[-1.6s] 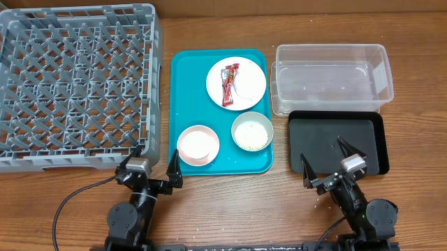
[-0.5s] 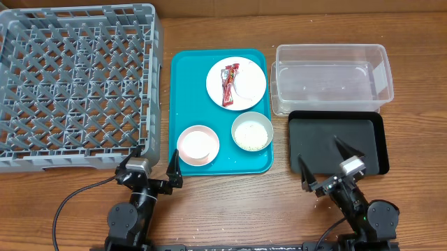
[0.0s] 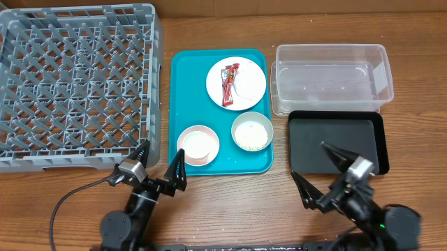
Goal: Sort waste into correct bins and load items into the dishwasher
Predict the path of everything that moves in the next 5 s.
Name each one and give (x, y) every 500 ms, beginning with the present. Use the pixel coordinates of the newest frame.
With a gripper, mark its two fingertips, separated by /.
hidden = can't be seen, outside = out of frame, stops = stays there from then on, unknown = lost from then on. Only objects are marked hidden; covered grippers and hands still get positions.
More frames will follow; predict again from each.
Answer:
white cup: (197, 144) (197, 144) (197, 144) (197, 144) (197, 144) (198, 144) (214, 132) (240, 112) (235, 116) (213, 128) (214, 127)
robot's left gripper: (149, 141)/(181, 149) (118, 154)/(162, 159) (123, 155)/(166, 156) (75, 200)/(122, 179) (77, 203)/(123, 182) (77, 198)/(123, 177) (88, 178)/(133, 162) (163, 129)/(194, 131) (187, 107)/(191, 109) (206, 124)/(203, 138) (206, 126)/(204, 136)
robot's right gripper: (292, 168)/(322, 141) (304, 124)/(335, 107) (259, 116)/(288, 118) (207, 140)/(229, 137) (201, 147)/(216, 144) (203, 144)/(209, 143) (210, 132)/(210, 132) (259, 100)/(259, 100) (252, 101)/(252, 101) (230, 107)/(230, 107) (228, 118)/(229, 102)

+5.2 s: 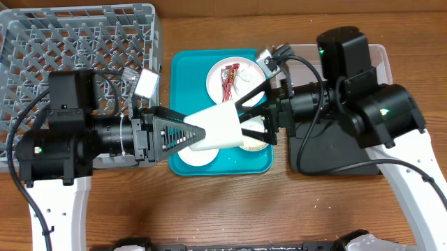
white cup: (214, 127) (130, 143) (93, 141) (103, 140) (108, 141) (112, 142) stops
crumpled white napkin: (247, 82) (247, 82) (247, 82) (247, 82) (247, 82) (247, 82) (247, 82) (247, 82) (259, 54) (296, 74) (310, 80)
robot's left gripper: (200, 124)/(202, 131) (108, 151)/(127, 139) (73, 151)/(91, 135) (87, 145)/(104, 127) (71, 128)/(104, 104) (81, 147)/(136, 152) (83, 155)/(138, 160) stops
robot's right gripper: (231, 116)/(238, 98) (261, 126)/(284, 117) (266, 130)/(294, 122) (265, 130)/(294, 123) (266, 129)/(295, 122) (237, 120)/(271, 114) (237, 90)/(255, 85) (247, 96)/(248, 96) (258, 68)/(258, 68) (292, 58)/(316, 60) (228, 69)/(252, 65)

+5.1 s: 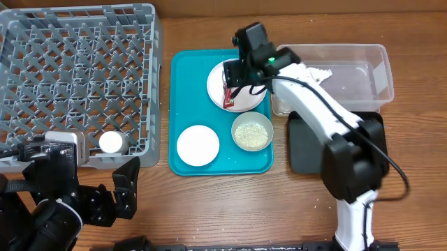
red wrapper: (230, 86) (225, 84) (226, 83) (229, 85) (234, 82) (239, 78) (249, 76) (279, 81) (291, 82) stops
robot's right gripper: (228, 77)/(250, 73) (227, 94)/(238, 92) (226, 95)/(245, 93) (219, 86)/(237, 83) (222, 94)/(235, 92) (230, 98)/(230, 98) (262, 70)/(262, 70) (301, 84)/(314, 86) (304, 89)/(323, 93) (242, 138)/(253, 136) (234, 128)/(244, 125)

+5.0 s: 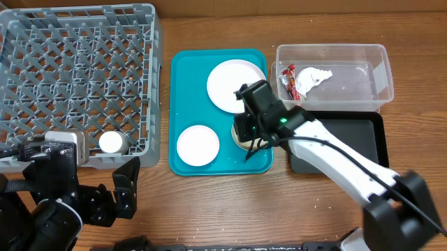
grey bowl: (252, 131) (250, 132) (251, 132) (253, 134) (265, 130) (304, 120) (314, 124) (314, 125) (308, 128) (282, 135) (259, 137)
white rice: (251, 135) hidden (250, 137) (252, 138) hidden (311, 131) (323, 145) stops
robot's right gripper: (234, 128)/(244, 125) (237, 145)/(247, 143) (223, 134)/(235, 130) (235, 143)/(235, 142) (243, 124)/(243, 124) (301, 110)/(301, 110) (318, 112)/(318, 112) (318, 113)/(318, 113) (316, 122)/(316, 122) (262, 139)/(262, 139) (227, 146)/(240, 140)

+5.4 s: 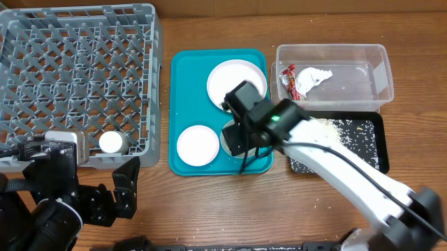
robot's left gripper: (83, 155)/(138, 160) (80, 148)/(136, 153) (80, 148)/(136, 154) (80, 148)/(136, 154) (81, 148)/(136, 154) (81, 148)/(137, 154) (81, 148)/(137, 154) (96, 144)/(146, 148) (145, 111)/(177, 106) (198, 103)/(227, 103) (211, 107)/(231, 104)
robot's right gripper: (225, 141)/(243, 133) (229, 128)/(253, 117) (264, 139)/(301, 117) (306, 102)/(352, 90) (325, 140)/(364, 137) (321, 142)/(358, 140) stops

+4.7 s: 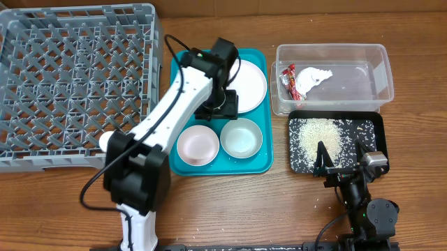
grey bowl: (241, 138) (241, 138) (241, 138) (242, 136) (231, 121) (192, 102) hidden (93, 85) (101, 83) (103, 79) (106, 82)
robot's left gripper: (210, 117)/(231, 117) (207, 105)/(224, 102) (215, 119)/(235, 121) (217, 130)/(225, 132) (218, 115)/(218, 115) (143, 88)/(143, 88) (77, 80)/(77, 80) (85, 85)/(85, 85) (99, 81)/(100, 81) (95, 77)/(95, 77) (97, 81)/(98, 81)

